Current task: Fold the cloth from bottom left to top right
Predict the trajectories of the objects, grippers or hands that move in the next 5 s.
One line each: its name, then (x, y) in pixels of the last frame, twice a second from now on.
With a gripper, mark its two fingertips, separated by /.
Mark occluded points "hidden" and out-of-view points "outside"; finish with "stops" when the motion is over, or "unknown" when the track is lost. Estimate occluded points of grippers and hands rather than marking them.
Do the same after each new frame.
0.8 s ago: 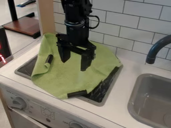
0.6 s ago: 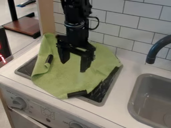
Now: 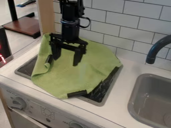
green cloth with black tabs: (75, 66) (75, 66) (75, 66) (75, 66) (74, 66) (73, 66) (73, 66) (78, 68) (80, 68) stops
black robot gripper: (56, 60)/(75, 66) (47, 54)/(66, 59) (43, 57)/(61, 62) (39, 60)/(55, 65) (41, 62)/(51, 65) (44, 60)/(48, 61) (47, 53)/(52, 54) (69, 58)/(73, 59) (80, 68)/(84, 70) (79, 71)/(85, 73) (76, 68)/(90, 73)

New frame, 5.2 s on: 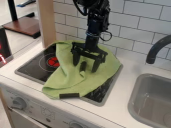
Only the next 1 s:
black robot gripper: (75, 66)/(93, 72) (75, 50)/(94, 55) (73, 43)/(92, 47)

